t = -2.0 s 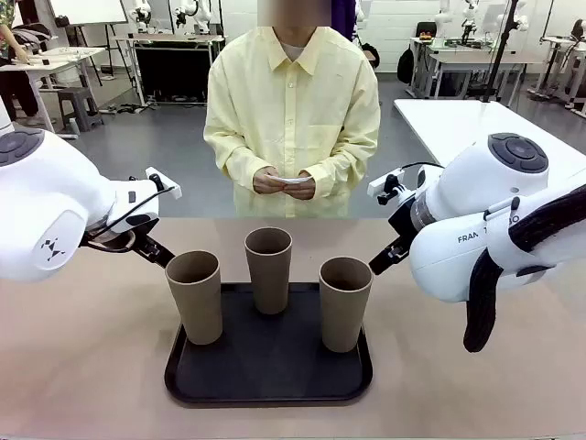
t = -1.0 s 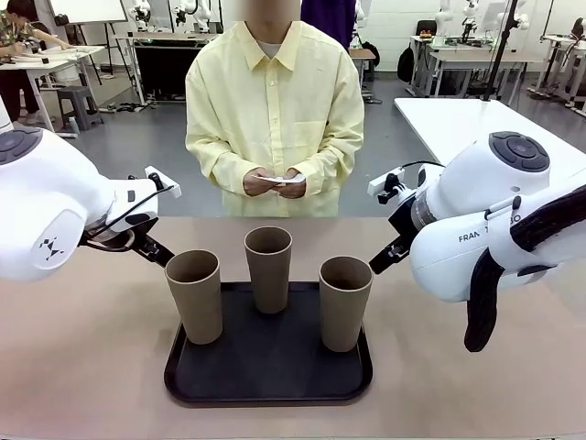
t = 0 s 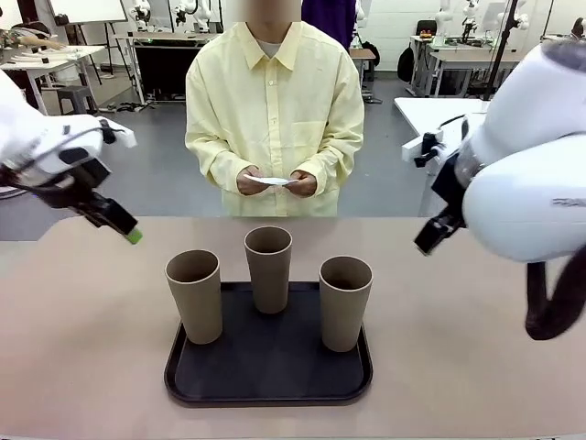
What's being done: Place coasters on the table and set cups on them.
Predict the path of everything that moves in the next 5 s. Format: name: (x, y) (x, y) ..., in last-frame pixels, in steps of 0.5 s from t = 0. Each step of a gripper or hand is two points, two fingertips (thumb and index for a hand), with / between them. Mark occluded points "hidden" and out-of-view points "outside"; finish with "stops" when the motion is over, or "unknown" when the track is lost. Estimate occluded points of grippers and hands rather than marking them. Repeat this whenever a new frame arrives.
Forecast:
white paper coaster: (277, 181) (277, 179) (277, 178) (279, 179) (280, 180) (275, 181) (274, 181) (325, 183) (444, 242) (444, 258) (444, 258)
hand on the right: (292, 177)/(284, 185) (289, 176)/(282, 183) (290, 175)/(282, 183) (290, 177)/(283, 185) (291, 178)/(283, 186) (287, 180)/(280, 186) (287, 180)/(280, 187) (333, 181)/(328, 188) (446, 237)/(455, 234) (423, 243)/(432, 236) (313, 179)/(318, 191)
robot's left gripper: (135, 242)/(102, 226) (71, 284)/(38, 266) (69, 282)/(35, 266) (15, 213)/(20, 238) (32, 217)/(36, 258) (1, 215)/(6, 261) outside stops
robot's right gripper: (461, 227)/(425, 252) (532, 265)/(488, 299) (531, 267)/(487, 298) (545, 256)/(522, 247) (565, 271)/(566, 241) outside outside stops

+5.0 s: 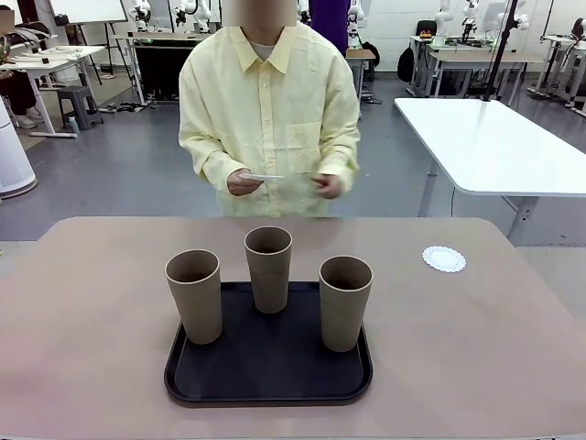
hand on the left: (251, 174)/(262, 181) (248, 176)/(258, 183) (245, 177)/(254, 184) (248, 178)/(255, 185) (259, 177)/(262, 185) (262, 180)/(260, 188) (260, 180)/(261, 188) (257, 180)/(258, 188) stops
hand on the right: (313, 179)/(318, 191) (292, 179)/(293, 189) (270, 179)/(268, 186) (262, 179)/(259, 185) (272, 177)/(269, 184) (278, 179)/(277, 186) stops
robot's right gripper: outside outside (562, 225)/(540, 223) (484, 249)/(468, 275) (459, 253)/(446, 284) (439, 238)/(439, 271) (441, 236)/(467, 275) (426, 261)/(441, 294) (406, 269)/(415, 302) (408, 268)/(417, 300) (393, 276)/(404, 309)

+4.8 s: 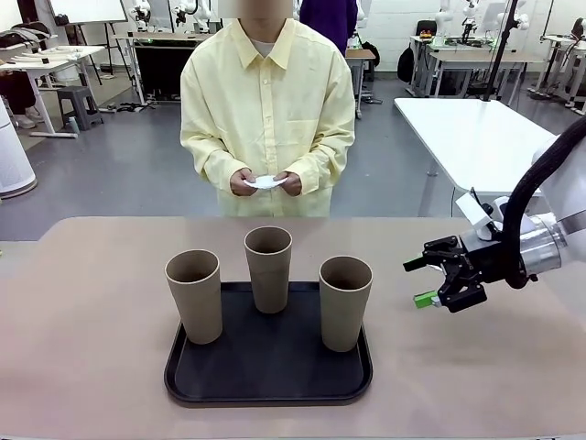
tall brown cup: (344, 302) (344, 302) (344, 302) (343, 302) (341, 301) (339, 300) (337, 302) (336, 304) (333, 302) (337, 299) (370, 246)
robot's right gripper: (404, 270)/(414, 303) (373, 275)/(384, 311) (362, 283)/(372, 319) (358, 287)/(368, 322) (352, 287)/(363, 322) (340, 288)/(351, 322) (332, 291)/(344, 325) (326, 302)/(338, 335) (314, 307)/(325, 339) (321, 304)/(331, 332) (354, 253)/(361, 281)

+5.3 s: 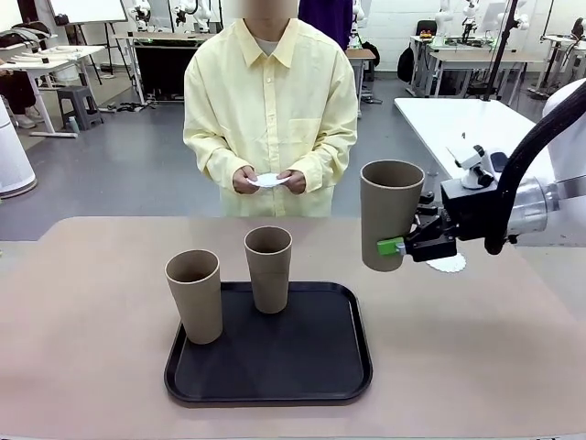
tall brown cup: (389, 214) (437, 193) (486, 172) (519, 159) (523, 160) (522, 161) (500, 179) (482, 196) (471, 205) (461, 215) (460, 216)
robot's right gripper: (373, 223)/(377, 248) (374, 225)/(378, 250) (451, 188)/(455, 207) (504, 165)/(506, 182) (500, 171)/(503, 188) (501, 171)/(503, 188) (481, 187)/(486, 204) (464, 204)/(471, 219) (449, 215)/(455, 231) (444, 221)/(451, 237) (445, 222)/(452, 237)

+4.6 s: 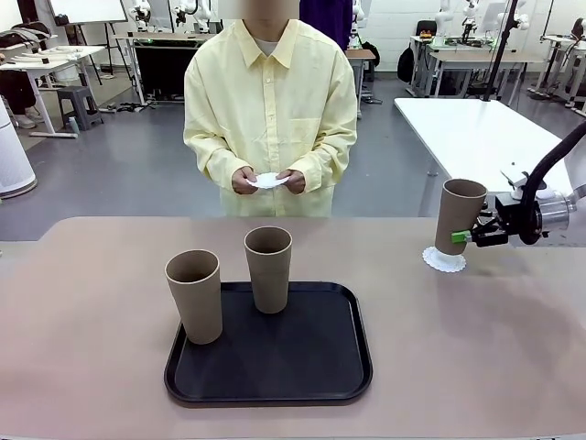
tall brown cup: (459, 216) (460, 216) (457, 220) (452, 224) (452, 224) (453, 228) stops
robot's right gripper: (444, 221)/(451, 237) (445, 221)/(452, 237) (441, 225)/(448, 241) (438, 229)/(445, 244) (437, 229)/(445, 245) (438, 233)/(446, 249) (440, 235)/(449, 252) (441, 239)/(451, 258) (445, 241)/(454, 260) (461, 239)/(466, 259) (497, 218)/(496, 241)

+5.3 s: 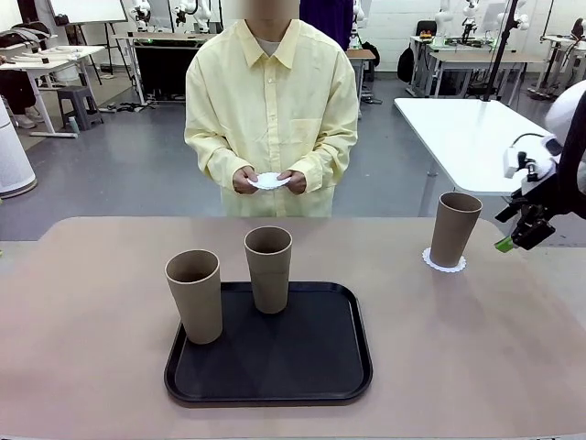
robot's right gripper: (500, 220)/(499, 247) (523, 229)/(522, 261) (516, 237)/(521, 269) (523, 236)/(526, 268) (521, 236)/(525, 268) (521, 236)/(525, 268) (522, 237)/(521, 268) (534, 244)/(502, 255) (532, 248)/(506, 246) outside outside

